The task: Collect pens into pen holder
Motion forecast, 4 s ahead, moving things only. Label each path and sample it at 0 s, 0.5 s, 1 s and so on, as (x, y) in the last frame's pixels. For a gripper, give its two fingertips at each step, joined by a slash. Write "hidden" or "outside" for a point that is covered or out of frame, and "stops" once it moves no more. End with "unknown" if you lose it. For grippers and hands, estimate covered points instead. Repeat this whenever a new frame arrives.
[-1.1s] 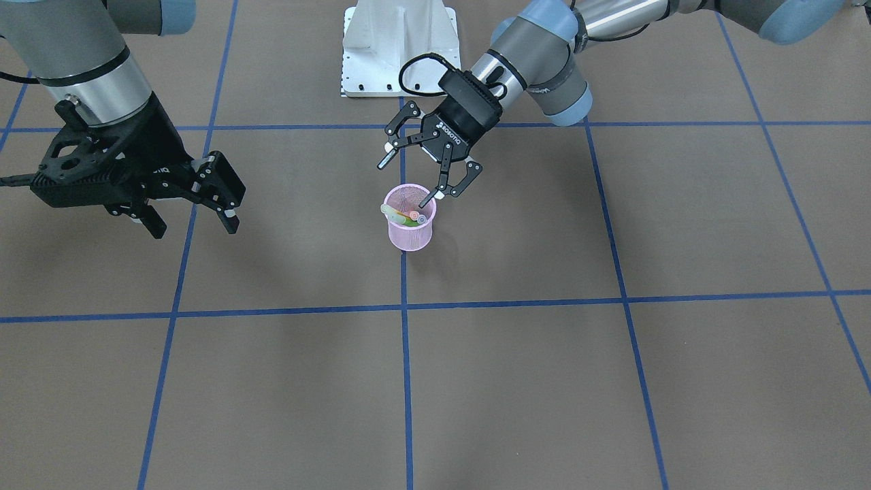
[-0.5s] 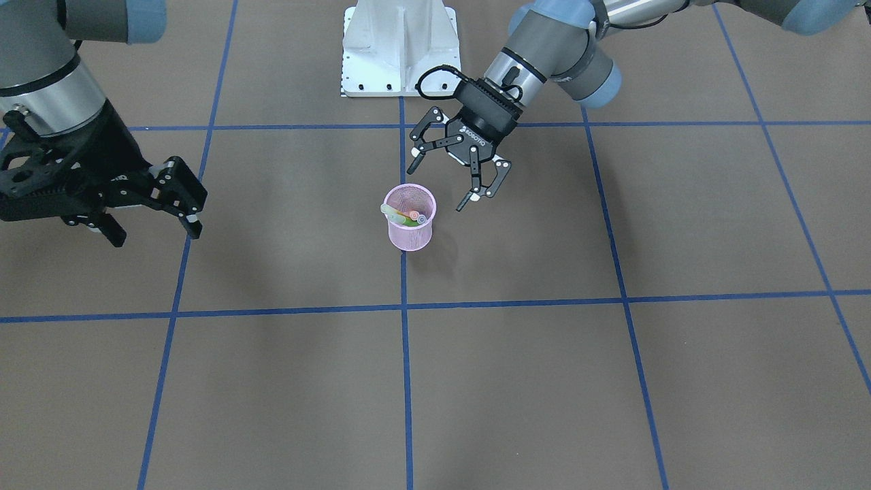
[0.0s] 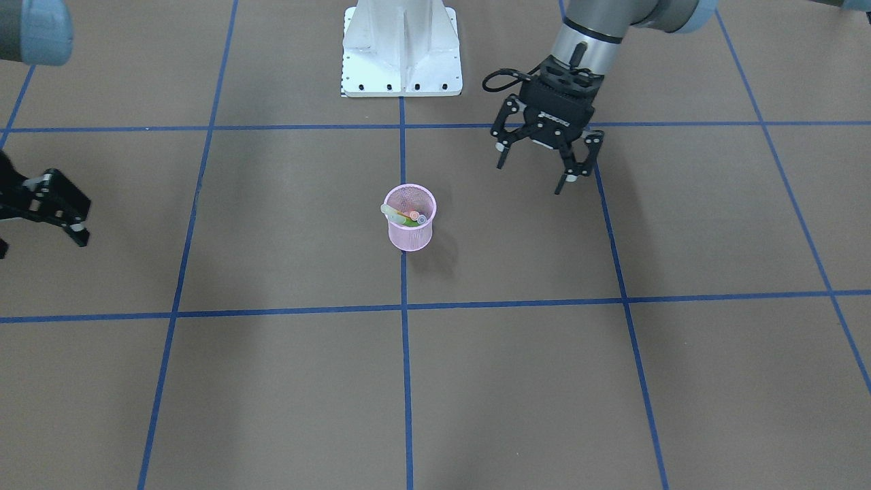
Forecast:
robot's left gripper: (578, 193)/(525, 170) (755, 199)/(696, 174) outside/(839, 163) outside outside outside stops
robot's right gripper: (78, 240)/(2, 251) outside outside outside outside outside stops

